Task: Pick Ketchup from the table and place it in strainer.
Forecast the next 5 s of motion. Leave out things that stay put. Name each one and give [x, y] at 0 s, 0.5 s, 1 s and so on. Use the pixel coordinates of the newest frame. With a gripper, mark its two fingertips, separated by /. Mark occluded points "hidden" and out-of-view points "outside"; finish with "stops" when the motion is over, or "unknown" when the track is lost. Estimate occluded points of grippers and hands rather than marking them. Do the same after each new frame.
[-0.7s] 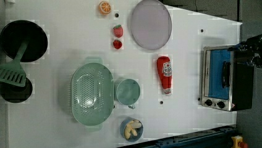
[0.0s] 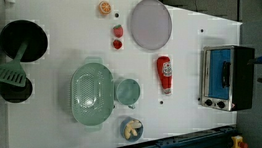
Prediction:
red ketchup bottle: [165, 74] [165, 74] [165, 74] [165, 74] [165, 74] [164, 74] [174, 76] [193, 75] [182, 79] [138, 91] [99, 99]
black two-finger gripper: [248, 63]/[261, 66] [219, 66]/[232, 68] [190, 69]/[203, 69] [172, 74]/[183, 73] [163, 76]/[174, 76] [159, 77]/[168, 76] [168, 79]/[175, 78] [186, 78]/[193, 77] [173, 82]/[181, 82] [129, 93]/[138, 92] [89, 99]/[97, 98]

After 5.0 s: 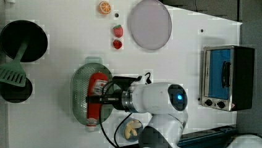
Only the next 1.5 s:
red ketchup bottle: [96, 99] [91, 93] stops
black two-finger gripper: [86, 99]/[93, 98] [96, 89]/[105, 89] [153, 65]/[170, 77] [219, 67]/[229, 88]

